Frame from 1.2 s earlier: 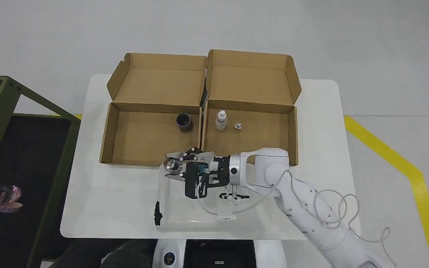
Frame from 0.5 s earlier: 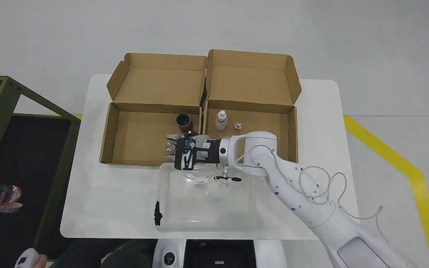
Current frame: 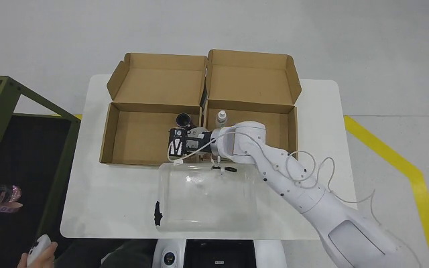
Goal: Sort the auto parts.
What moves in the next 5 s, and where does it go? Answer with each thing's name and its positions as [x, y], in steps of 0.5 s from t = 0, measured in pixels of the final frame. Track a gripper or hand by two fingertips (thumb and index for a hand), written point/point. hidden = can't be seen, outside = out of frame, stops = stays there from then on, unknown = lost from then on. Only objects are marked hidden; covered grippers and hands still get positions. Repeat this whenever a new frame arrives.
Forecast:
human hand: [25, 253]/[56, 243] [33, 247]/[61, 237] [33, 247]/[61, 237] [33, 247]/[60, 236] [12, 258]/[44, 245] outside outside outside outside outside outside
robot's right gripper: [171, 146]/[172, 132] [173, 148]/[174, 135] [177, 148]/[177, 136] [177, 152]/[177, 134] [160, 152]/[160, 132] [163, 154]/[166, 129] [194, 156]/[203, 126] [233, 156]/[252, 125] [266, 156]/[295, 126] [280, 160]/[318, 127] [281, 160]/[320, 127]

